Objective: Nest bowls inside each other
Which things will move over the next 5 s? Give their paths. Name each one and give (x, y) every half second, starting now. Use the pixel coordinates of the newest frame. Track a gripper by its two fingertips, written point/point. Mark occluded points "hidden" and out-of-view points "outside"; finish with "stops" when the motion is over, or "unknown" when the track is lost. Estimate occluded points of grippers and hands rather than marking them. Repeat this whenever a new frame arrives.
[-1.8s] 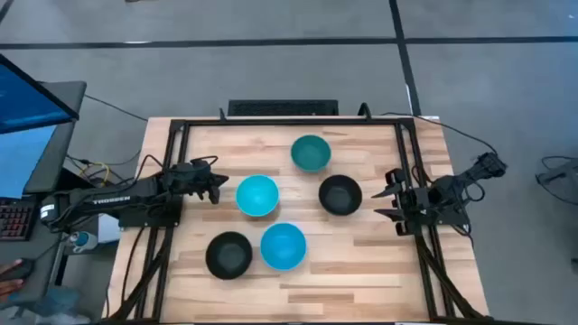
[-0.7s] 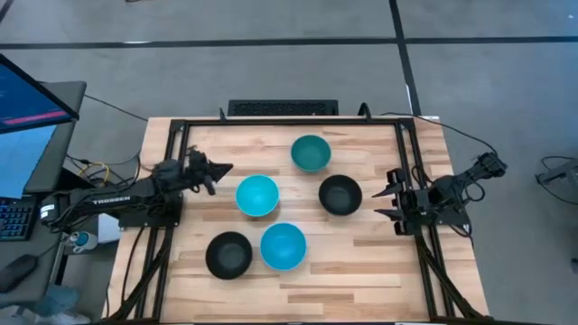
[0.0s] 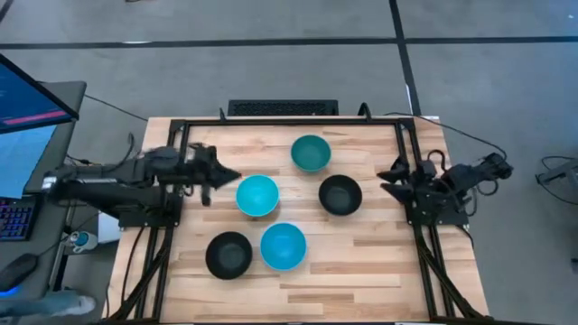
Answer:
robot's left gripper: (243, 177)/(243, 177) (243, 209)/(243, 209) (237, 206)/(237, 206) (244, 191)/(244, 192) (258, 198)/(258, 198) (255, 191)/(255, 191) (255, 188)/(255, 188) stops
robot's right gripper: (381, 186)/(377, 175) (368, 191)/(370, 178) (362, 199)/(363, 186) (357, 195)/(359, 182) (351, 190)/(355, 177) (334, 195)/(339, 186) (323, 204)/(328, 195) (328, 201)/(332, 195) (343, 216)/(350, 205) (339, 220)/(346, 207) (333, 223)/(340, 210)

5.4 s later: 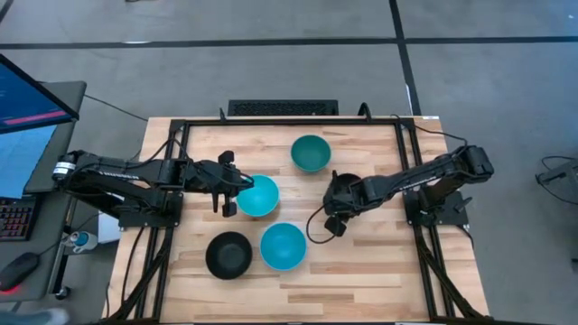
black bowl: (346, 192) (342, 184) (330, 169) (316, 152) (311, 153) (310, 157) (311, 159) (312, 159) (312, 158) (314, 159) (317, 160)
robot's right gripper: (336, 214)/(337, 213) (330, 204)/(331, 203) (325, 173)/(325, 173) (304, 166)/(305, 164) (299, 167)/(302, 162) (300, 182)/(306, 171) (301, 176)/(304, 171) (300, 176)/(306, 166) (302, 172)/(303, 171) (307, 173)/(307, 173) (313, 174)/(314, 173)

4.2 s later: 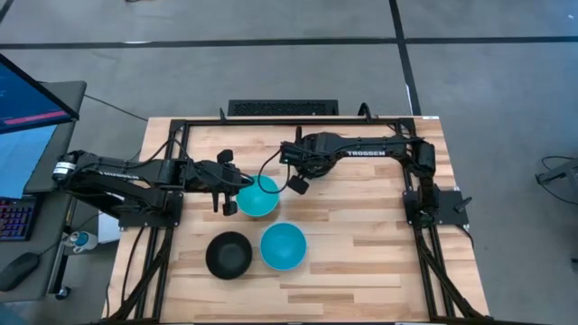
black bowl: (312, 158) (315, 159) (318, 161) (321, 162) stops
dark teal bowl: (312, 160) (315, 161) (318, 163) (321, 164) stops
robot's left gripper: (253, 183)/(253, 183) (255, 180)/(255, 181) (255, 180)/(255, 181) (255, 180)/(255, 181) (255, 180)/(255, 181) (255, 181)/(255, 181) (255, 181)/(255, 181) (258, 181)/(258, 181) (247, 190)/(247, 190) (238, 198)/(238, 203) (236, 197)/(234, 209)
robot's right gripper: (305, 172)/(306, 171) (311, 174)/(312, 173) (314, 174)/(314, 173) (309, 178)/(312, 174) (313, 174)/(314, 173) (316, 177)/(318, 174) (306, 175)/(311, 167) (290, 185)/(295, 176) (286, 172)/(292, 163) (284, 133)/(292, 123) (313, 135)/(323, 123)

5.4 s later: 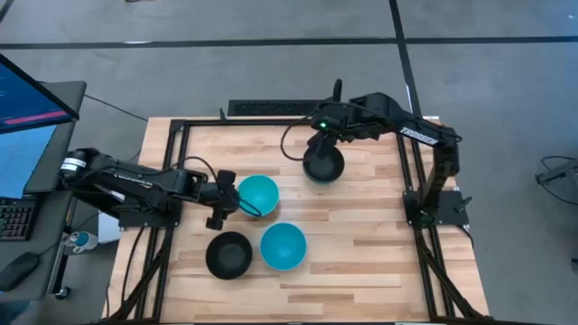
black bowl: (323, 163) (323, 163) (323, 163) (323, 163) (323, 163) (318, 167) (314, 171) (311, 175) (308, 179) stops
dark teal bowl: (323, 165) (323, 165) (323, 165) (323, 165) (323, 165) (318, 170) (314, 174) (311, 178) (308, 182) stops
robot's left gripper: (238, 199)/(235, 211) (241, 201)/(238, 211) (248, 195)/(247, 205) (247, 189)/(247, 199) (247, 189)/(247, 199) (246, 187)/(248, 197) (246, 185)/(248, 195) (245, 186)/(247, 195) (234, 199)/(233, 208) (241, 201)/(239, 211) (246, 210)/(243, 219)
robot's right gripper: (325, 135)/(336, 125) (330, 146)/(342, 137) (337, 149)/(348, 144) (353, 146)/(355, 145) (344, 144)/(344, 144) (331, 148)/(331, 148) (320, 156)/(320, 156) (317, 153)/(320, 152) (323, 134)/(335, 128) (327, 134)/(339, 128) (328, 136)/(341, 130)

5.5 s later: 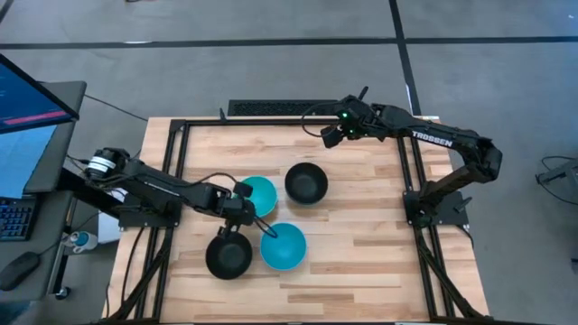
turquoise bowl: (256, 197) (266, 184) (291, 178) (303, 178) stops
robot's left gripper: (248, 214)/(247, 216) (261, 207)/(261, 207) (281, 196)/(281, 196) (294, 202)/(294, 202) (298, 197)/(297, 199) (298, 193)/(295, 200) (292, 189)/(290, 197) (282, 194)/(282, 198) (227, 215)/(227, 224) (222, 225)/(222, 241) (222, 233)/(223, 245)
robot's right gripper: (329, 133)/(341, 128) (337, 133)/(350, 128) (347, 139)/(359, 134) (363, 128)/(376, 124) (363, 128)/(376, 124) (363, 127)/(377, 123) (358, 137)/(370, 132) (352, 147)/(364, 140) (349, 150)/(362, 144) stops

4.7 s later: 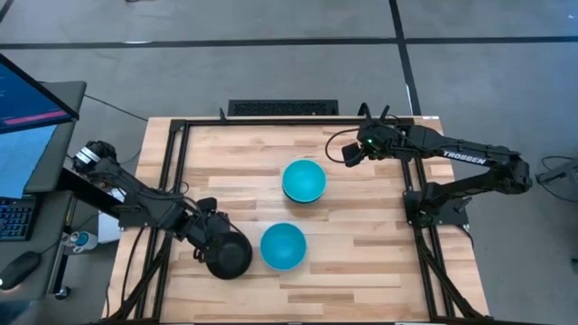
black bowl: (228, 255) (228, 255) (226, 255) (249, 228) (283, 194) (301, 181) (301, 181) (309, 184) stops
robot's left gripper: (222, 227)/(223, 241) (223, 231)/(224, 242) (226, 233)/(226, 233) (248, 210)/(248, 210) (284, 172)/(284, 172) (302, 161)/(302, 161) (301, 161)/(301, 161) (312, 159)/(312, 163) (309, 174)/(309, 181) (291, 177)/(291, 177) (259, 204)/(260, 209)
robot's right gripper: (348, 151)/(360, 146) (348, 151)/(360, 146) (348, 151)/(360, 146) (348, 151)/(360, 146) (359, 145)/(372, 141) (375, 142)/(388, 138) stops

